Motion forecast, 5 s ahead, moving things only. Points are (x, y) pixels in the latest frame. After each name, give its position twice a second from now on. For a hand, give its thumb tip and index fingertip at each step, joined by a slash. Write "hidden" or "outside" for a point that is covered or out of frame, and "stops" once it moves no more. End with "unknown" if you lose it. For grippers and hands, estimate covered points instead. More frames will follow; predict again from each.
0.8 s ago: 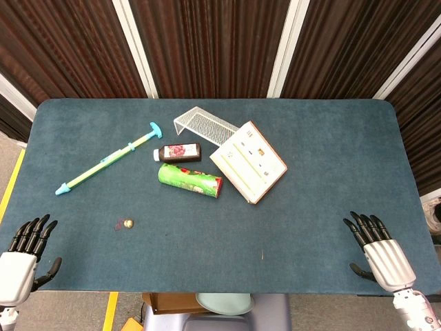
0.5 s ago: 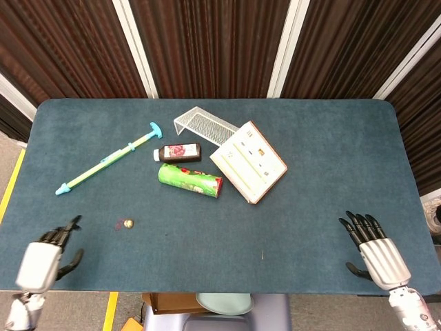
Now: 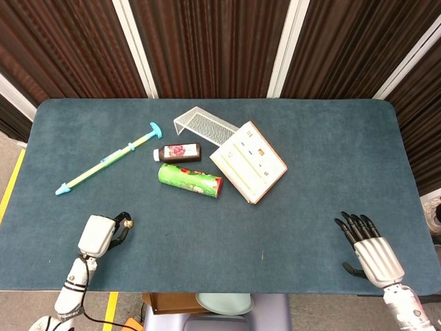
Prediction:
left robot hand: (127, 228)/(130, 219) (130, 225)/(132, 217) (127, 224)/(130, 218) (128, 223)/(130, 218) (128, 223)/(129, 220) (127, 223)/(128, 219) (126, 223)/(127, 220) (126, 223)/(127, 220) (127, 223)/(127, 220) (127, 223)/(127, 220) (121, 216)/(121, 213)

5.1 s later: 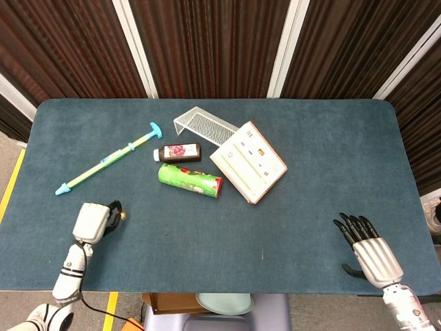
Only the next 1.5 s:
small brass bell with red string: (122, 215) (114, 214) (123, 221) (126, 228)
left robot hand: (119, 214)/(120, 211) (112, 213)/(112, 210) (121, 221)/(121, 218) (124, 224)/(130, 211)

